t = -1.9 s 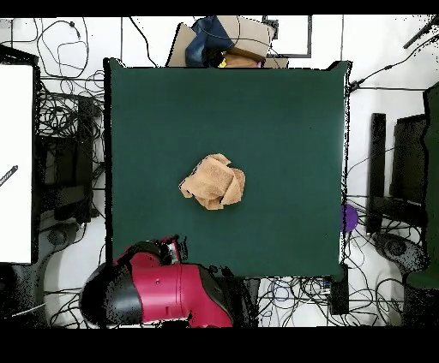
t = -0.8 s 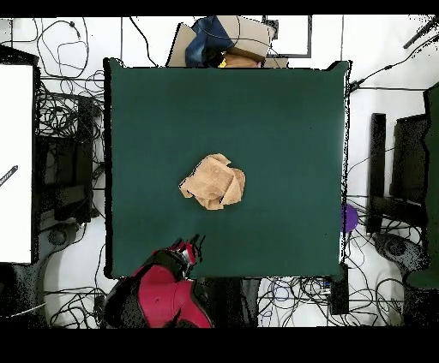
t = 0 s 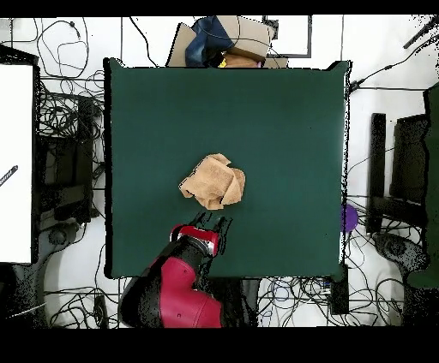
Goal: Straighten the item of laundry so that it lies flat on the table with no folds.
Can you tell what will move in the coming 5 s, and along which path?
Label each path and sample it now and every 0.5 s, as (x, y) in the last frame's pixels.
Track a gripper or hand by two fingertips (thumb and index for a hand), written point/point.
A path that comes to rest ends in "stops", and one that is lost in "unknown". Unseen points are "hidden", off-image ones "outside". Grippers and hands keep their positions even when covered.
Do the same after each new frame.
human hand on the left: outside outside outside outside outside outside outside outside outside (385, 64)/(377, 69) (365, 86)/(359, 94)
gripper: (207, 212)/(221, 216) (211, 216)/(224, 219) (215, 222)/(227, 225) (214, 227)/(227, 229) (215, 231)/(227, 233) (216, 236)/(228, 237) (219, 240)/(230, 241) (214, 234)/(225, 234) (205, 223)/(217, 223) (202, 222)/(214, 222) (213, 217)/(225, 218)

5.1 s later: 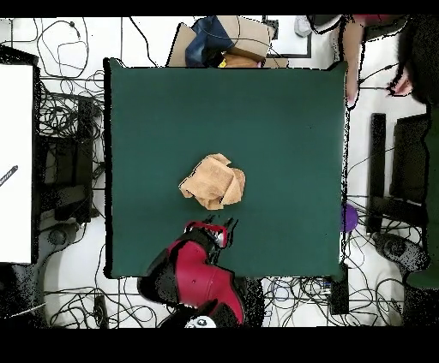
round purple object: (345, 218) (345, 218) (361, 138) (338, 55) hidden hidden hidden hidden hidden hidden hidden
human hand on the left: (356, 96)/(351, 105) (348, 209)/(342, 218) (368, 135)/(359, 145) (345, 47)/(336, 53) outside outside outside outside outside outside outside
gripper: (216, 215)/(229, 217) (220, 198)/(234, 201) (219, 177)/(234, 179) (218, 164)/(232, 166) (210, 165)/(224, 166) (206, 171)/(220, 172) (205, 183)/(218, 183) (205, 189)/(218, 189) (208, 191)/(221, 191) (216, 193)/(229, 192) (218, 192)/(231, 191)

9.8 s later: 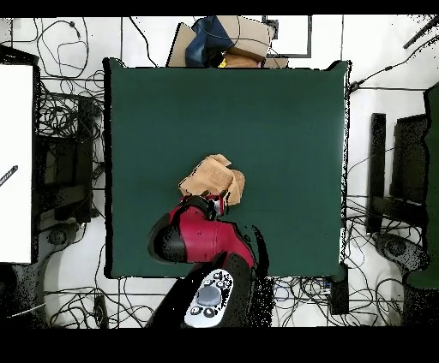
gripper: (208, 192)/(221, 191) (208, 191)/(221, 190) (207, 189)/(221, 188) (208, 188)/(221, 187) (209, 189)/(222, 188) (213, 192)/(226, 191) (218, 195)/(230, 194) stops

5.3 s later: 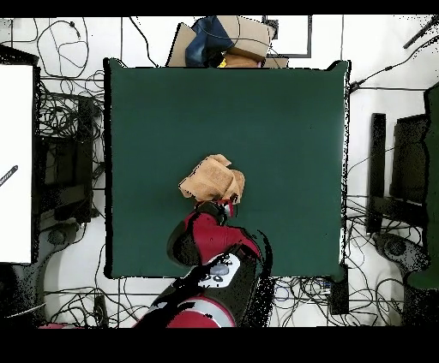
gripper: (219, 195)/(231, 194) (217, 195)/(230, 194) (215, 195)/(228, 194) (215, 195)/(227, 194) (215, 196)/(227, 194) (214, 196)/(227, 195) (220, 195)/(220, 195) (220, 195)/(220, 195) (220, 194)/(220, 194) (222, 198)/(222, 198) (221, 192)/(221, 192)

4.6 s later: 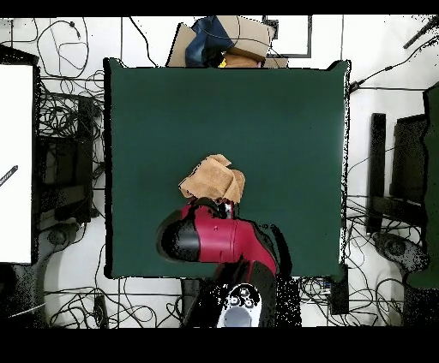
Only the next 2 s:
gripper: (223, 199)/(223, 199) (219, 188)/(219, 188) (201, 204)/(201, 204) (177, 258)/(177, 258) (172, 264)/(172, 264)

